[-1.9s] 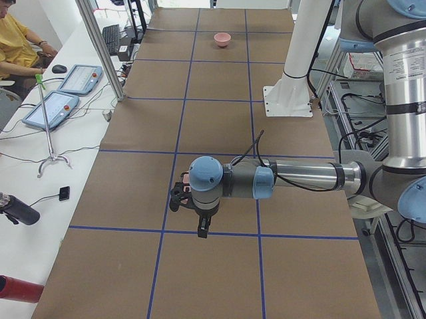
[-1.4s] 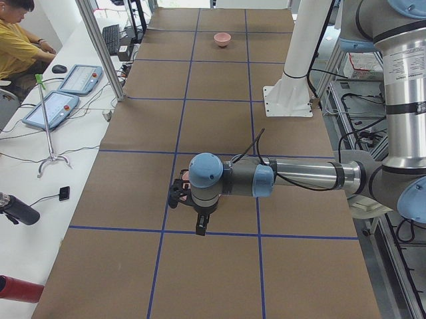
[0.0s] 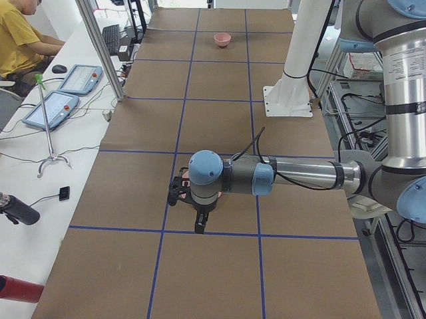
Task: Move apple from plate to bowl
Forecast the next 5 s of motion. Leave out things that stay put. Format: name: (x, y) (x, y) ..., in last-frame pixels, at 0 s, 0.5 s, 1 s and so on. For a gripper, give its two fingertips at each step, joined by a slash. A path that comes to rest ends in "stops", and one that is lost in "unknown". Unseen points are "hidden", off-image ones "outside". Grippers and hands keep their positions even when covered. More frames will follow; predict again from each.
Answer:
small pink bowl: (222, 39) (222, 39) (222, 39) (222, 39) (220, 40) (213, 42) (206, 44) (204, 61) (204, 79) (211, 91) (213, 93)
robot's right gripper: (211, 12)/(210, 8) (218, 21)/(218, 16) (222, 34)/(221, 29) (224, 40)/(223, 37) (224, 41)/(223, 39) (221, 40)/(221, 40) (208, 44)/(208, 44) (203, 59)/(203, 59) (207, 77)/(207, 76) (215, 88)/(215, 88) (217, 91)/(217, 91)

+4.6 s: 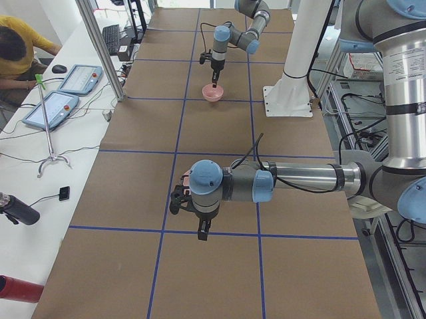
robot's left gripper: (204, 234)/(209, 210) (205, 235)/(210, 210) (205, 235)/(210, 211) (186, 219)/(194, 196) (176, 206)/(186, 185) (181, 194)/(191, 175) (188, 189)/(198, 172) (193, 192)/(201, 176) stops
robot's right gripper: (216, 89)/(216, 89) (217, 91)/(217, 91) (214, 90)/(215, 86) (198, 69)/(201, 63) (192, 42)/(192, 36) (205, 20)/(202, 15) (215, 13)/(212, 8) stops

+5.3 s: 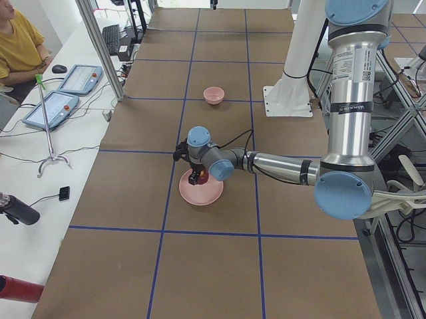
red and yellow apple: (200, 176) (204, 134) (208, 99) (210, 86) (212, 90) (213, 93) stops
robot's left gripper: (195, 183)/(202, 170) (195, 142)/(199, 129) (208, 104)/(209, 94) (209, 93)/(209, 84) (215, 96)/(215, 87) (215, 98)/(215, 89) (215, 97)/(215, 87) (211, 99)/(213, 88) (203, 127)/(209, 115) (194, 170)/(202, 154) (198, 222)/(206, 200)

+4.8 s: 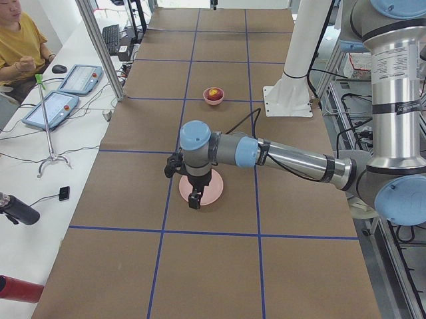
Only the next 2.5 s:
robot's left gripper: (197, 207)/(205, 186) (194, 231)/(202, 207) stops

